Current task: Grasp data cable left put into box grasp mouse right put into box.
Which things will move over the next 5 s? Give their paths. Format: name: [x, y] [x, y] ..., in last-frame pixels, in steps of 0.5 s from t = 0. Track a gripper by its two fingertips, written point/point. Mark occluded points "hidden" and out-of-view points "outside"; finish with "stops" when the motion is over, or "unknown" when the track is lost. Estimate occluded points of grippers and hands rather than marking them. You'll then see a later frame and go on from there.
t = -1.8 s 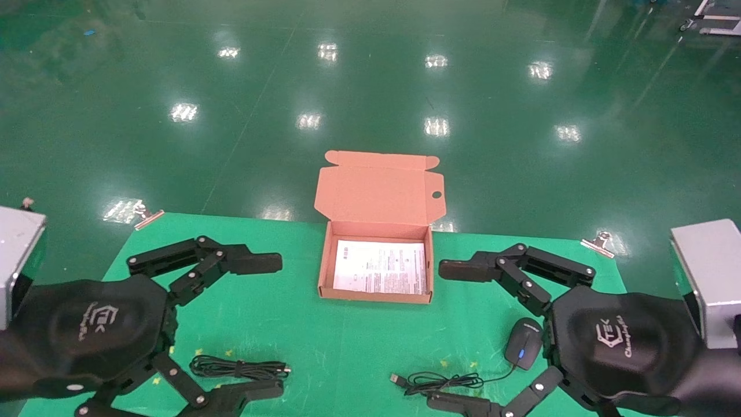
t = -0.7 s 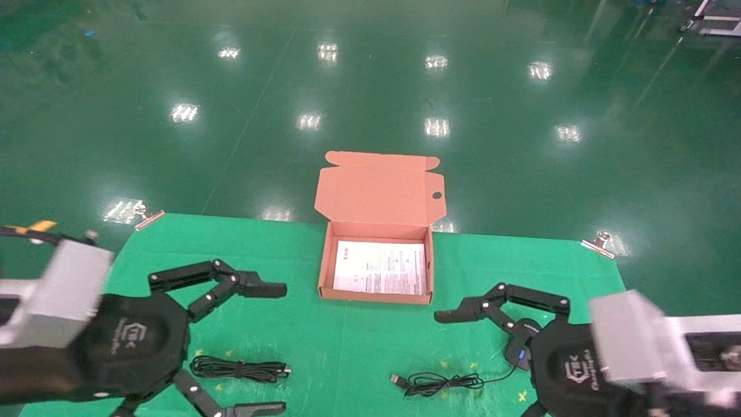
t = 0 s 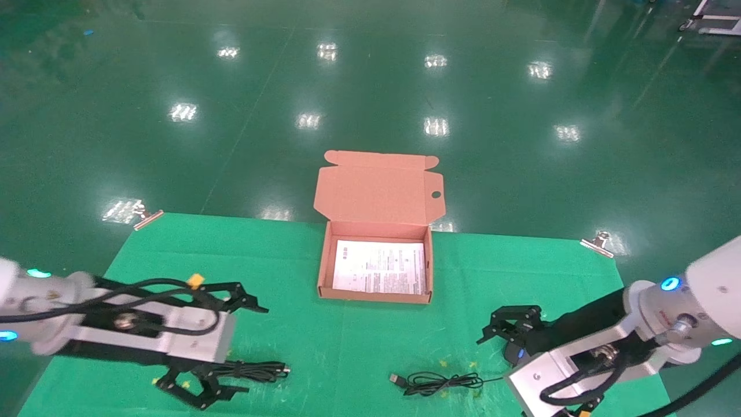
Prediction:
black bundled data cable: [240, 368] [240, 368] [240, 368] [240, 368] [240, 368] [240, 368] [240, 368] [241, 366] [241, 365] [247, 298] [256, 212]
black wired mouse: [523, 343] [523, 343] [523, 343] [523, 343] [523, 343] [523, 343] [523, 343] [523, 343] [523, 343] [525, 295] [506, 226]
robot's left gripper: [246, 394]/[264, 331] [224, 387]/[244, 336] [216, 395]/[230, 346] [225, 399]/[231, 352] [226, 396]/[229, 350] [226, 394]/[229, 351] [228, 390]/[231, 357] [231, 382]/[232, 367] [231, 376]/[231, 370] [231, 326]/[231, 321] [245, 231]/[245, 226]
robot's right gripper: [517, 416]/[481, 357] [518, 405]/[485, 355] [490, 412]/[466, 362] [471, 416]/[453, 368] [470, 411]/[453, 365] [469, 409]/[453, 364] [466, 403]/[454, 370] [460, 393]/[456, 379] [459, 387]/[457, 384] [490, 334]/[490, 331] [505, 178]/[505, 175]

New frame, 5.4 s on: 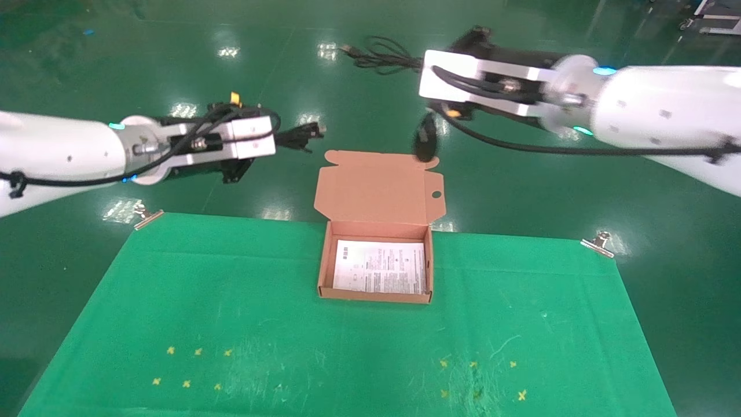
black bundled data cable: [271, 139] [265, 103] [246, 129] [221, 158] [218, 161] [217, 163] [219, 164] [288, 203] [327, 225] [354, 240] [382, 255]
black wired mouse: [426, 138] [382, 144] [373, 180] [374, 211] [370, 238] [364, 255] [361, 257] [365, 263] stops
robot's left gripper: [255, 161]/[254, 156] [251, 115]/[250, 110] [230, 142]/[229, 136] [201, 172]/[200, 167] [196, 176]/[195, 171] [196, 176]/[195, 171] [202, 180]/[201, 175] [271, 212]/[271, 207] [345, 236]/[346, 231] [368, 254]/[368, 250] [368, 257]/[369, 251]
robot's right gripper: [431, 89]/[432, 86] [371, 69]/[371, 65] [359, 112]/[359, 109] [350, 166]/[350, 164] [347, 198]/[348, 195] [376, 225]/[377, 223] [379, 234]/[381, 231] [405, 219]/[409, 209] [478, 196]/[493, 170] [500, 206]/[524, 166] [501, 208]/[527, 166]

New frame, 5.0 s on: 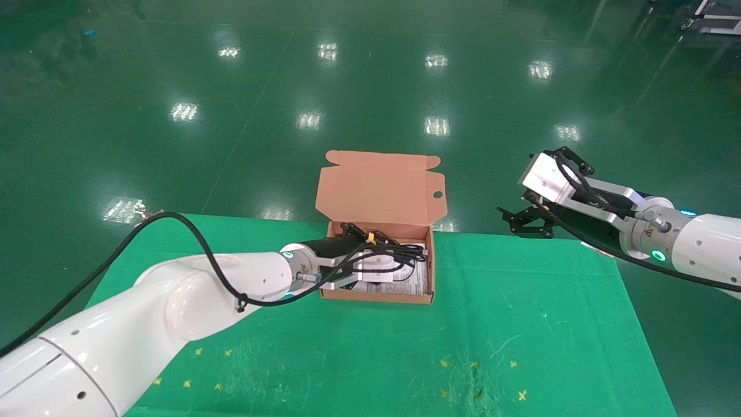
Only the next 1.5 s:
black bundled data cable: [382, 255] [378, 280] stops
robot's left gripper: [368, 257]/[369, 251] [357, 216]/[357, 199] [339, 185]/[332, 151] [338, 236]/[321, 196]
robot's right gripper: [501, 208]/[527, 166] [507, 190]/[533, 145] [522, 188]/[546, 140] [490, 245]/[513, 199]

